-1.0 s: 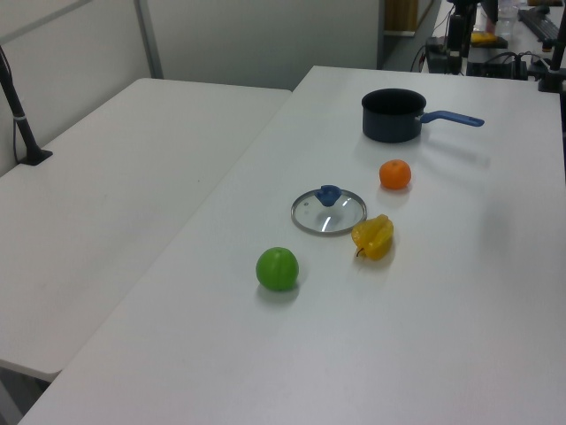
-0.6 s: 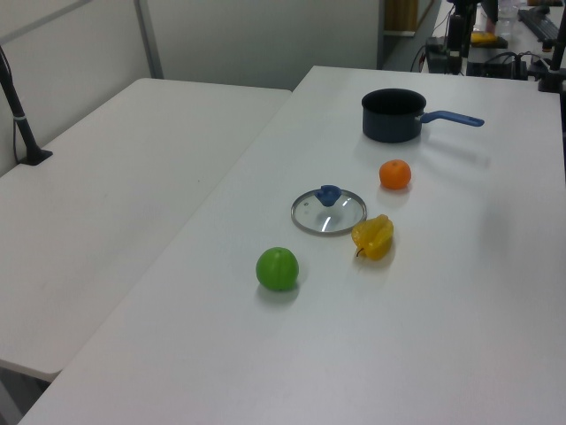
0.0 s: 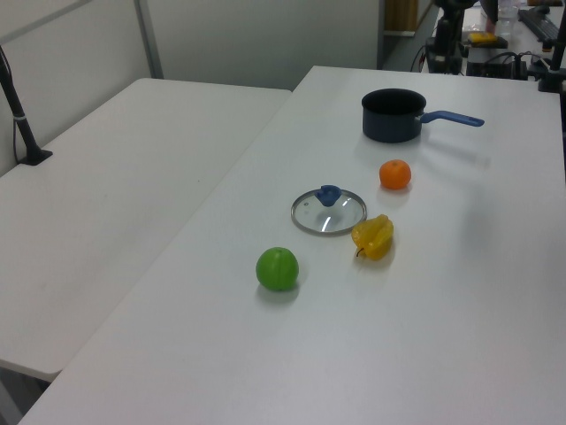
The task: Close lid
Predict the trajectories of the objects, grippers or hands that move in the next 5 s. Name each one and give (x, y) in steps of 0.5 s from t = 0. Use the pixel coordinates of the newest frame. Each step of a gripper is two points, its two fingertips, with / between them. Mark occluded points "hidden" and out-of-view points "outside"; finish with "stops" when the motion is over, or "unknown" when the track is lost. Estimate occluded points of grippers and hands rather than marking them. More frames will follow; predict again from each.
glass lid with blue knob: (329, 210) (329, 210) (329, 210) (329, 210) (329, 210) (329, 210) (331, 203) (340, 172) (361, 122) (390, 88) (398, 85)
robot gripper: (439, 72)/(450, 56) (398, 108)/(411, 88) (354, 159)/(371, 139) (335, 193)/(353, 173) (324, 201)/(343, 183) (319, 205)/(337, 186) (321, 198)/(337, 183) (330, 166)/(347, 151) (350, 113)/(367, 99) (379, 79)/(395, 67) (389, 76)/(405, 66)

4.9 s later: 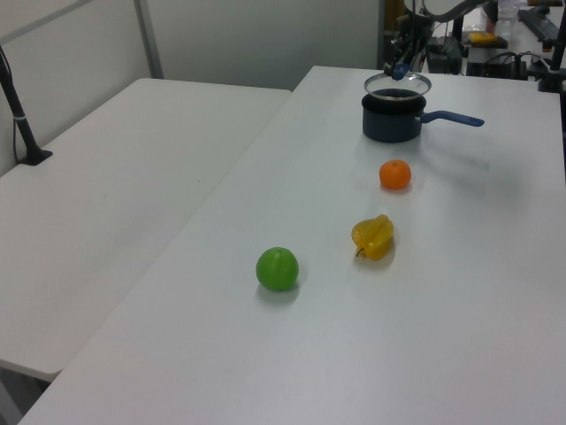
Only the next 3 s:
glass lid with blue knob: (398, 84) (400, 93) (395, 96) stops
robot gripper: (389, 74)/(405, 65) (390, 84)/(407, 75) (386, 87)/(403, 77) (386, 89)/(404, 80) (383, 89)/(405, 79) (379, 76)/(401, 63) (390, 79)/(407, 62)

